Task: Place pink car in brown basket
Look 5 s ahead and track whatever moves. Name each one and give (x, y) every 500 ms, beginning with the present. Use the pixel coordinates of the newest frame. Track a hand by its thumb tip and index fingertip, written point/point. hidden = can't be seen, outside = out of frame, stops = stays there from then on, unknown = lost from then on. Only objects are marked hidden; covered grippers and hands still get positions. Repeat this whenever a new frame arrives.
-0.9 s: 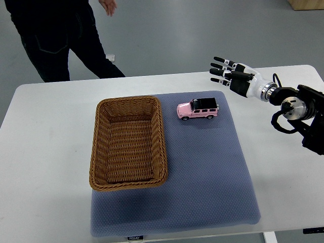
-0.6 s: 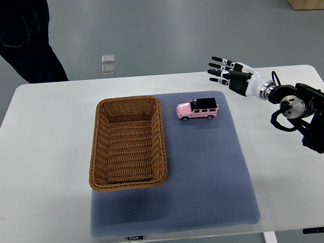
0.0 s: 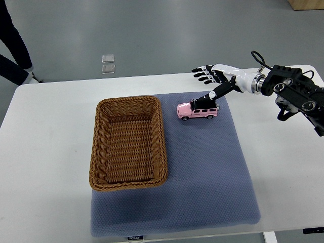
pink toy car: (198, 109) (198, 109) (198, 109) (199, 109) (186, 94) (148, 95) (137, 115) (133, 124) (124, 125) (123, 128) (125, 129)
black and white robot hand (right): (202, 99)/(192, 71) (193, 114)/(179, 87) (195, 118)/(183, 97) (197, 117)/(187, 101) (186, 101)/(174, 84) (153, 100)/(137, 83) (143, 121)/(126, 102) (142, 128)/(124, 109) (139, 125)/(117, 100) (141, 111)/(127, 83) (176, 95)/(165, 72)

